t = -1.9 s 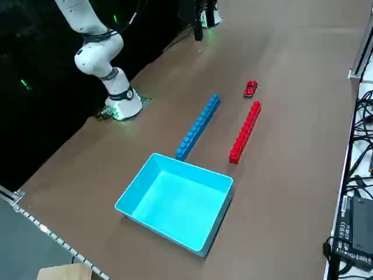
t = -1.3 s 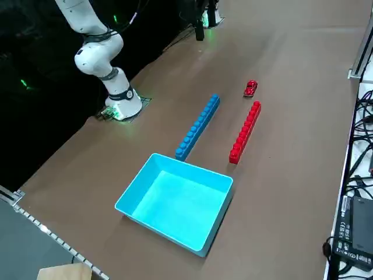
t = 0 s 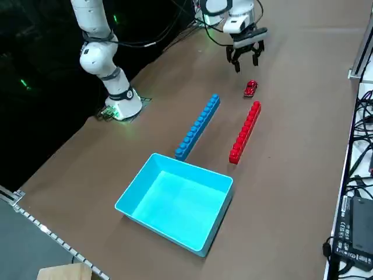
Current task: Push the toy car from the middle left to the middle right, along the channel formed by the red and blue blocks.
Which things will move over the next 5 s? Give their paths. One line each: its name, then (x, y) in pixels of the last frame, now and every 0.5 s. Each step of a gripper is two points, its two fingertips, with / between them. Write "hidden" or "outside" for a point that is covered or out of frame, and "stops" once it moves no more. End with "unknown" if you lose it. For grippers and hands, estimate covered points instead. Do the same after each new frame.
gripper: (237, 71)/(256, 64) (240, 75)/(257, 73) (242, 81)/(257, 79) (243, 85)/(256, 84) (243, 88)/(256, 87) (244, 89)/(255, 89) (246, 89)/(254, 89) (246, 89)/(254, 89) (246, 88)/(254, 88) stops

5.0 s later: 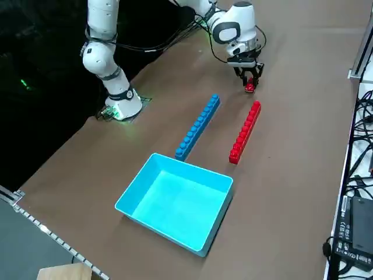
red toy car: (250, 85) (251, 82) (253, 79) (254, 77) (255, 75) (256, 73) (253, 79) (250, 87) (247, 94) (221, 149) (218, 157)
gripper: (247, 85)/(254, 86) (248, 83)/(256, 83) (249, 80)/(257, 81) (250, 78)/(258, 78) (251, 75)/(259, 75) (252, 73)/(260, 73) (252, 73)/(260, 73) (246, 69)/(263, 70) (245, 50)/(263, 51) (242, 42)/(263, 41) (235, 37)/(258, 33)

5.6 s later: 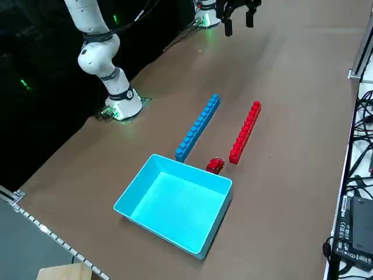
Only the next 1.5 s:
gripper: (228, 37)/(250, 29) (222, 43)/(239, 32) (213, 45)/(227, 31) (203, 35)/(215, 22)

